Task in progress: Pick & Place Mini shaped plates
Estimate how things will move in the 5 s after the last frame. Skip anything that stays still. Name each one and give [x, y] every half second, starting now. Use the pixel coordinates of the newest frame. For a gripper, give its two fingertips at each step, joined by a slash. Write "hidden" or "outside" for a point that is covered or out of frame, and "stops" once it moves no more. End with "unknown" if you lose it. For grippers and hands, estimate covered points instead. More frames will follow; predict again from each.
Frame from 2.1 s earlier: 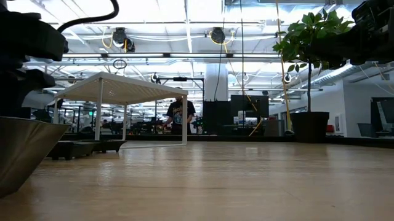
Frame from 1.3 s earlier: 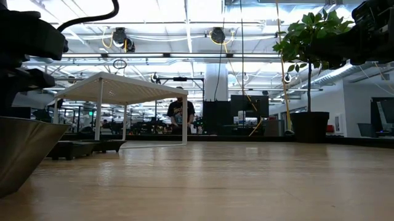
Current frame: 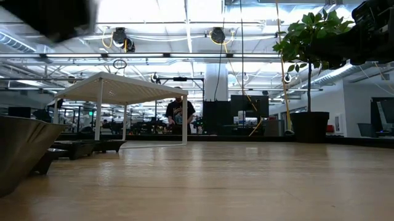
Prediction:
black fan-shaped mini plate: [52, 15] [84, 23] [116, 31] [135, 50] [131, 66] [128, 74] [128, 77] [127, 81] stops
robot's left gripper: [71, 22]/[70, 21] outside [125, 3]/[125, 2] [127, 45]/[127, 45] [115, 64]/[115, 64] [118, 69]/[118, 69] [118, 68]/[118, 68] [119, 61]/[125, 58] outside outside outside

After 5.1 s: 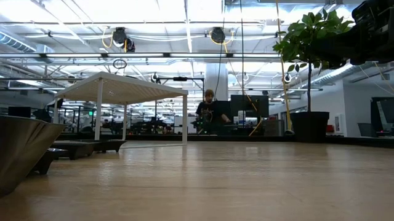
black fan-shaped mini plate: [14, 152] [14, 152] [14, 152] [18, 154] [19, 155] [18, 155] [16, 156] [15, 156] [31, 121] [101, 40] [136, 24]
robot's left gripper: outside outside [26, 104]/outside [23, 135]/outside [28, 134]/outside [18, 134]/outside [5, 158]/outside [21, 155]/outside [25, 137]/[23, 137] outside [130, 14]/[130, 14]

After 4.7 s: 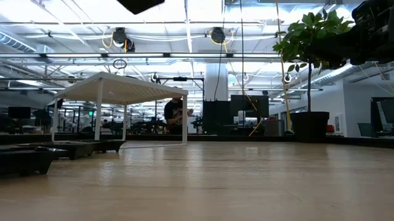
black fan-shaped mini plate: [139, 2] [135, 38] [131, 66] [129, 76] [129, 77] stops
robot's left gripper: outside [126, 27]/[126, 27] [125, 69]/[126, 69] [124, 71]/[125, 71] [119, 73]/[124, 71] [114, 17]/[116, 1] [1, 25]/outside outside outside outside outside

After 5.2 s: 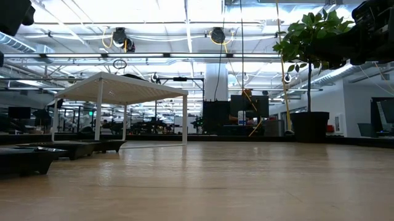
black fan-shaped mini plate: hidden hidden hidden [120, 45] [127, 65] [130, 73] [130, 77] stops
robot's left gripper: outside outside [99, 19]/[99, 19] [110, 39]/[111, 39] [125, 64]/[125, 64] [124, 67]/[124, 67] [119, 58]/[126, 53] [104, 24]/[103, 11] [89, 14]/outside [90, 25]/[76, 13] [92, 8]/[79, 0]

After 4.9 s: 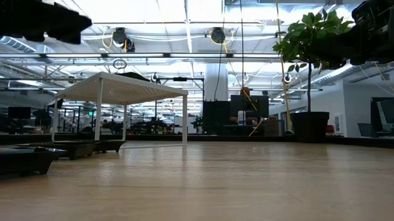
black rectangular footed mini plate: hidden hidden hidden hidden hidden hidden hidden hidden [107, 46] [107, 56] [108, 66]
robot's left gripper: [91, 17]/[77, 10] [79, 51]/[70, 41] outside outside outside outside outside [4, 79]/[4, 78] [102, 44]/[102, 44] [104, 69]/[105, 69] [103, 70]/[106, 67]

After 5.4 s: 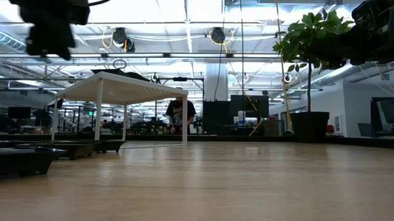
black rectangular footed mini plate: [10, 149] [15, 149] [20, 150] [30, 150] [48, 113] [90, 24] [101, 42] [109, 63] [108, 70] stops
black rectangular footed mini plate: [67, 150] [67, 150] [67, 150] [72, 150] [184, 153] [242, 155] [254, 155] stops
robot's left gripper: [75, 61]/[78, 48] [39, 89]/[38, 81] [27, 147]/[27, 148] [28, 155]/[26, 155] [16, 141]/[16, 140] [82, 27]/[82, 26] [85, 50]/[85, 50] [95, 64]/[96, 63] [97, 67]/[101, 64] [106, 32]/[110, 25] [102, 22]/[103, 15]

